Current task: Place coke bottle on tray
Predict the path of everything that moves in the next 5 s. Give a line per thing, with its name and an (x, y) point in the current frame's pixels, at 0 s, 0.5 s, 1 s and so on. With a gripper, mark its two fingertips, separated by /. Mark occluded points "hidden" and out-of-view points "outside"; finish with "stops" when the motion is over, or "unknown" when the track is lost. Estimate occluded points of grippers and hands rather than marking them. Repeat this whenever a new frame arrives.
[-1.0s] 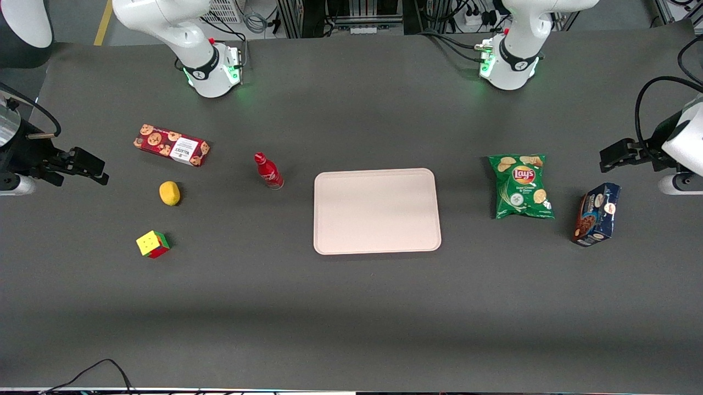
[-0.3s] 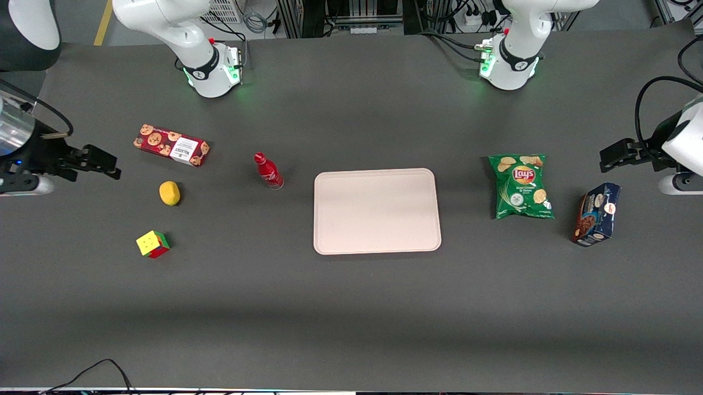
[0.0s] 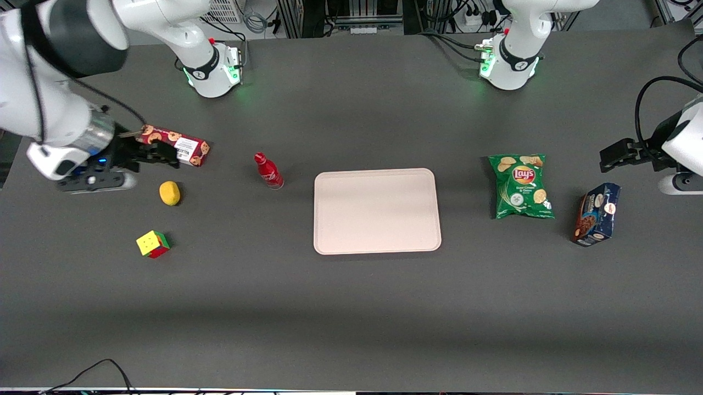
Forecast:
red coke bottle: (268, 171) (268, 171) (268, 171) (268, 171) (268, 171) (268, 171) (269, 171) (272, 172) (291, 181) (311, 190) (330, 204)
gripper: (140, 168)/(176, 165) (204, 155)/(238, 152) (232, 155)/(263, 152) (244, 161)/(274, 158) (250, 161)/(278, 158) (256, 162)/(274, 160) (260, 163)/(270, 161) (256, 157)/(267, 155) (253, 156)/(266, 155) (298, 175)/(311, 176) (324, 194)/(336, 195)

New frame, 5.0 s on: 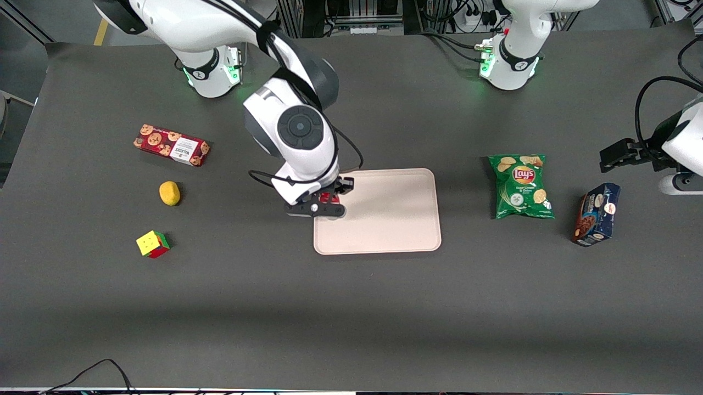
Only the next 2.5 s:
gripper: (323, 193)/(336, 194) (329, 203)/(341, 204) (327, 203)/(338, 204) (317, 201)/(347, 205) (263, 206)/(298, 211) (140, 187)/(178, 186)

